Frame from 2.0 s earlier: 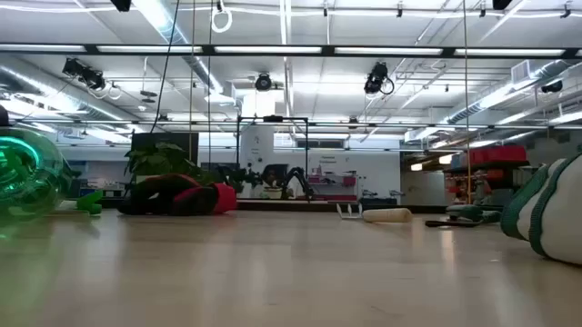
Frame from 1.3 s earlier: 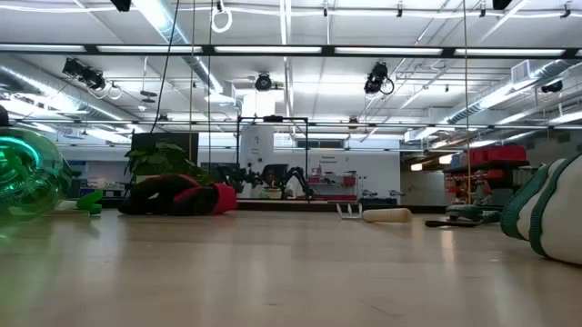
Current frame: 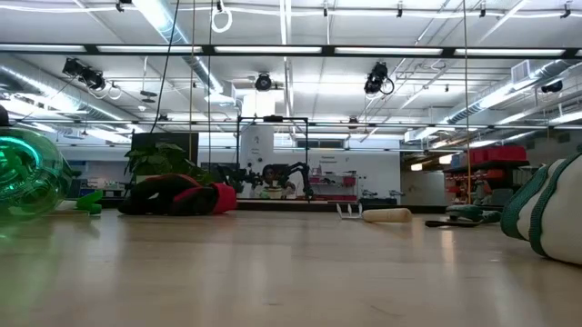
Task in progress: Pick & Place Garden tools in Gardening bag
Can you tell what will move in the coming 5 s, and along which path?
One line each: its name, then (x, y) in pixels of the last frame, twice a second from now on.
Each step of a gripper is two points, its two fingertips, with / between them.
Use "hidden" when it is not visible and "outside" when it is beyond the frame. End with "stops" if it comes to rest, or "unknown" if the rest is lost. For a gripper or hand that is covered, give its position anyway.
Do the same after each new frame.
robot's right gripper: outside outside outside (536, 34)/(536, 40) outside outside outside outside outside outside outside

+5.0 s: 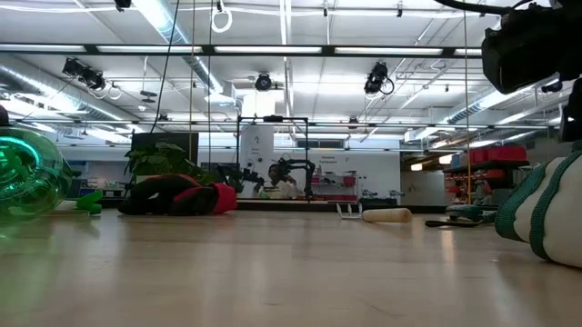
cream and green canvas gardening bag: (555, 208) (555, 214) (544, 206) (519, 180) (434, 151) (345, 118) (304, 115) (276, 120) (283, 101) (300, 117) (287, 133)
robot's right gripper: outside outside outside (565, 104)/(565, 104) (417, 40)/(417, 40) (350, 34)/(350, 34) (317, 64)/(317, 64) (310, 29)/(310, 29) (306, 30)/(306, 30) (300, 64)/(300, 64) (294, 71)/(294, 71)

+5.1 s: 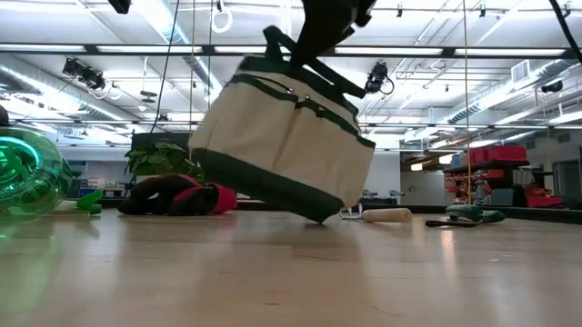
cream and green canvas gardening bag: (285, 136) (276, 144) (280, 150) stops
robot's left gripper: outside outside outside outside (219, 53)/(219, 47) (240, 65)/(241, 58) (252, 83)/(253, 77) (257, 88)/(264, 68) (258, 111)/(267, 92) (248, 120)/(257, 104) (248, 121)/(253, 113)
robot's right gripper: (293, 67)/(293, 67) (289, 101)/(289, 101) (299, 107)/(299, 107) (300, 110)/(300, 110) (300, 110)/(300, 110) (296, 108)/(297, 108) (294, 106)/(295, 106) stops

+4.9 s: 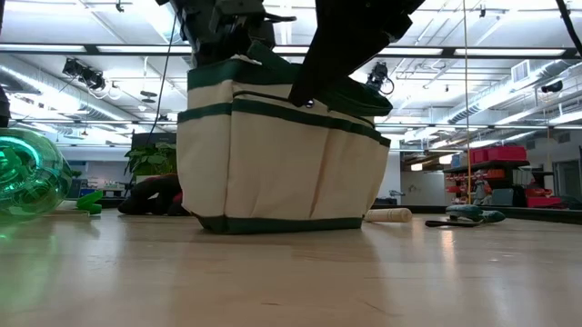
cream and green canvas gardening bag: (279, 150) (279, 151) (281, 152) (275, 153) (273, 152) (270, 151) stops
robot's left gripper: (246, 122)/(254, 111) (250, 121)/(250, 120) (247, 127)/(247, 127) (235, 134)/(235, 134) (235, 134)/(235, 134) (234, 135)/(237, 133) (233, 132)/(238, 129) (232, 105)/(236, 100) (228, 88)/(231, 81) (222, 83)/(226, 75) (180, 86)/(182, 78)
robot's right gripper: (291, 105)/(292, 105) (297, 108)/(297, 109) (306, 93)/(306, 94) (290, 45)/(290, 46) (291, 33)/(290, 38) (277, 47)/(278, 58) (271, 52)/(273, 63) (270, 58)/(272, 67) (271, 65)/(274, 70) (282, 38)/(284, 46) (305, 40)/(305, 46)

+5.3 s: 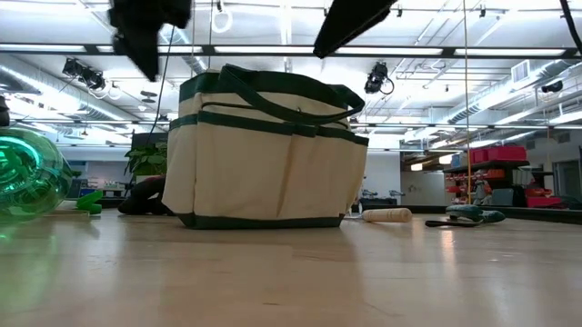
green translucent spray bottle: (32, 177) (32, 177) (32, 177) (32, 177) (32, 177) (32, 177) (32, 177) (32, 177) (21, 179) (11, 183) (6, 190)
robot's left gripper: (152, 81)/(155, 74) (118, 74)/(124, 68) (97, 70)/(105, 63) (89, 100)/(96, 93) (50, 131)/(58, 128) (54, 135)/(64, 132) (45, 156)/(58, 152) (38, 163)/(62, 159) (13, 182)/(40, 180) (7, 186)/(39, 185) outside/(19, 210)
robot's right gripper: (316, 50)/(317, 56) (346, 73)/(346, 76) (364, 84)/(363, 85) (367, 86)/(366, 87) (364, 84)/(363, 85) (359, 81)/(359, 83) (359, 81)/(359, 84) (355, 79)/(355, 81) (352, 76)/(353, 80) stops

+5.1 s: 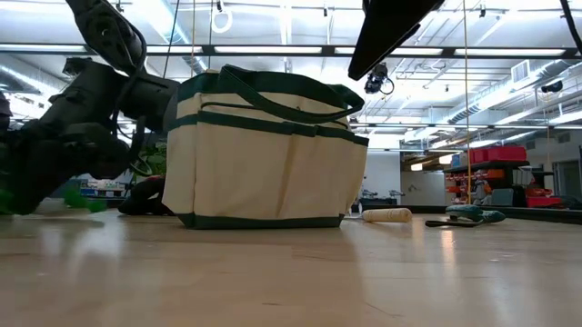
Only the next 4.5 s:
green translucent spray bottle: (5, 191) (5, 189) (38, 138) (91, 86) (140, 54) (174, 39) (213, 21) (246, 27) (253, 43) (254, 54)
robot's left gripper: outside/(16, 211) (5, 208)/(19, 208) (78, 157)/(90, 152) (136, 97)/(145, 86) (186, 59)/(191, 44) (212, 36)/(215, 19) outside (273, 2)/outside (281, 16)/(281, 1) (271, 32)/(270, 17)

